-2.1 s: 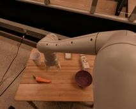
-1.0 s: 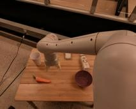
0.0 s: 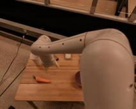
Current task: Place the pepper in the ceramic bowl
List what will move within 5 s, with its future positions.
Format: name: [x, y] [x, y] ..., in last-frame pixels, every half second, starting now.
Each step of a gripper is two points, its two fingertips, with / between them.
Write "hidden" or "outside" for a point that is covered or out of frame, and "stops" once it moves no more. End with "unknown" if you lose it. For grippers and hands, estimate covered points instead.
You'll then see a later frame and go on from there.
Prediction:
robot's right gripper: [46, 74]/[59, 69] [43, 75]/[53, 66] [45, 77]/[51, 67] [46, 80]/[49, 70] [46, 83]/[46, 73] [46, 85]/[44, 75] [44, 84]/[44, 74] [33, 82]/[38, 72] [24, 78]/[34, 71] stops

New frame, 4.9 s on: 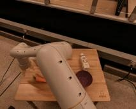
robot's right gripper: [23, 77]/[33, 70] [23, 77]/[33, 70] [23, 77]/[34, 70] [23, 77]/[34, 70] [23, 77]/[34, 70] [24, 78]/[34, 71] [29, 80]/[37, 71] [31, 83]/[38, 74] [32, 85]/[39, 75] [36, 85]/[41, 77] [39, 81]/[39, 80]

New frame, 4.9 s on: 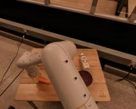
orange pepper: [43, 80] [43, 80] [43, 79] [46, 78] [52, 77] [59, 76] [65, 74] [69, 73] [73, 74] [77, 76] [80, 76]
robot's right gripper: [38, 82]/[40, 80] [39, 80]/[39, 79] [39, 78]/[40, 78] [42, 78]/[43, 77] [48, 76]/[48, 75] [54, 74]/[55, 74] [60, 72]/[61, 72] [65, 71]/[65, 70] [68, 72]/[69, 71] [72, 72]/[73, 72] [76, 73]/[77, 72]

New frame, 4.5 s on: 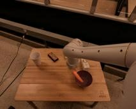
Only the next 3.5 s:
orange pepper: [77, 76] [80, 76] [82, 76] [84, 77] [84, 78] [83, 77] [82, 77] [81, 77]
robot's right gripper: [72, 72]/[73, 72] [76, 73]/[77, 72] [78, 72]/[79, 71] [79, 74]/[80, 73] [78, 76]/[83, 73] [74, 76]/[85, 70] [72, 76]/[83, 69] [72, 75]/[83, 68]

